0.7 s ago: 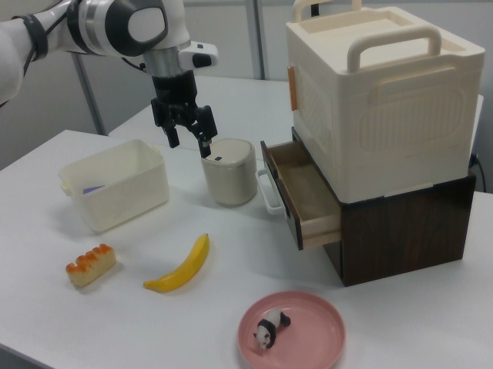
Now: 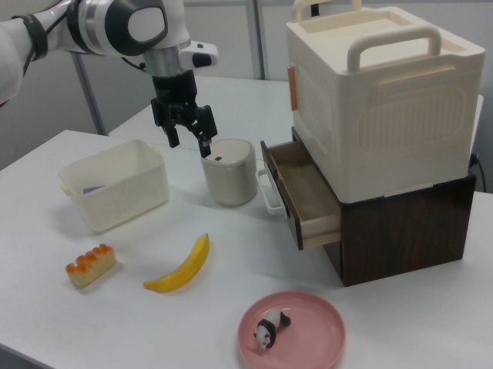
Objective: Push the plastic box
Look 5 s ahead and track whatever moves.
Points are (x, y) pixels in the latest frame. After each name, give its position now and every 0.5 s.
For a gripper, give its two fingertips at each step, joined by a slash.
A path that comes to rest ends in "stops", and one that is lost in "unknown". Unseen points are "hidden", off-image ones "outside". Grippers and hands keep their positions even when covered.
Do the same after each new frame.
gripper: (206, 156)/(177, 148) (206, 156)/(177, 148) (207, 156)/(176, 149) (207, 157)/(176, 151) (205, 159)/(173, 153) (173, 157)/(140, 152) (152, 163)/(116, 170) (158, 177)/(124, 189) (160, 180)/(127, 191) (156, 186)/(124, 198) (140, 187)/(108, 197)

